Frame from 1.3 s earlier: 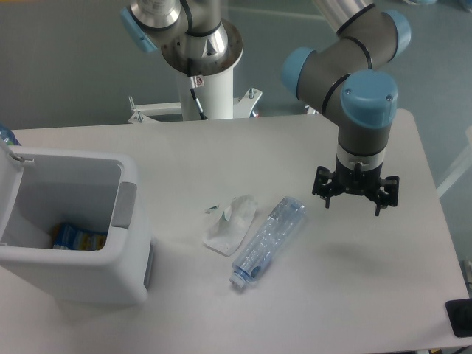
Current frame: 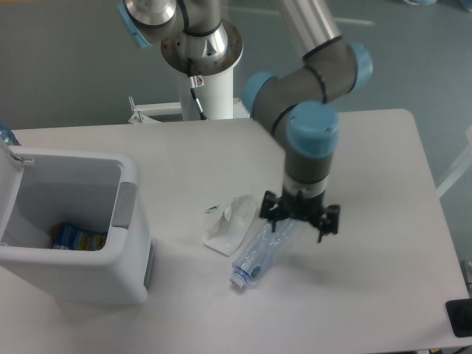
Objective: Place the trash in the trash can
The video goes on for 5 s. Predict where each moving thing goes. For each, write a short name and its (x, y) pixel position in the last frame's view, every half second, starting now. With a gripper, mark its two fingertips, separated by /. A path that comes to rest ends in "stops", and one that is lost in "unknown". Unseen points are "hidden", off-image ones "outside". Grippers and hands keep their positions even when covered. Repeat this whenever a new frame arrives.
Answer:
clear plastic bottle: (269, 242) (269, 242) (270, 241) (271, 244) (274, 257) (276, 288) (192, 262) (75, 230) (59, 228) (97, 223) (109, 225)
gripper: (320, 235)/(278, 226) (286, 265)/(247, 254) (270, 270)/(234, 258) (263, 276)/(248, 271) (270, 284)/(263, 282) (285, 314)/(275, 314) (201, 277)/(187, 273) (67, 242)/(47, 231) (76, 240)/(12, 201) (183, 245)/(119, 216) (274, 247)/(217, 228)

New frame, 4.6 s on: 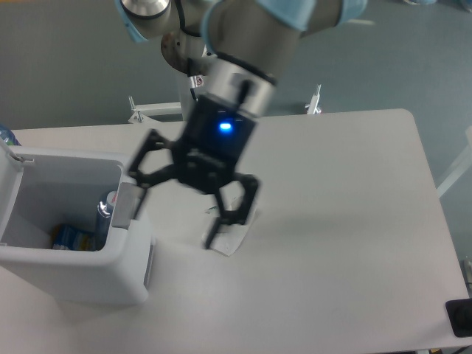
white plastic wrapper: (230, 225) (230, 225) (230, 225) (229, 226) (230, 230) (236, 240) (251, 254) (212, 248) (125, 221) (73, 217) (72, 230)
gripper: (208, 244)/(143, 217) (274, 244)/(221, 228) (263, 223)/(223, 207) (244, 218)/(210, 200) (223, 211)/(223, 211) (231, 218)/(231, 218) (251, 226)/(251, 226) (241, 234)/(241, 234) (121, 196)/(121, 196) (88, 173)/(34, 135) (138, 182)/(82, 150)

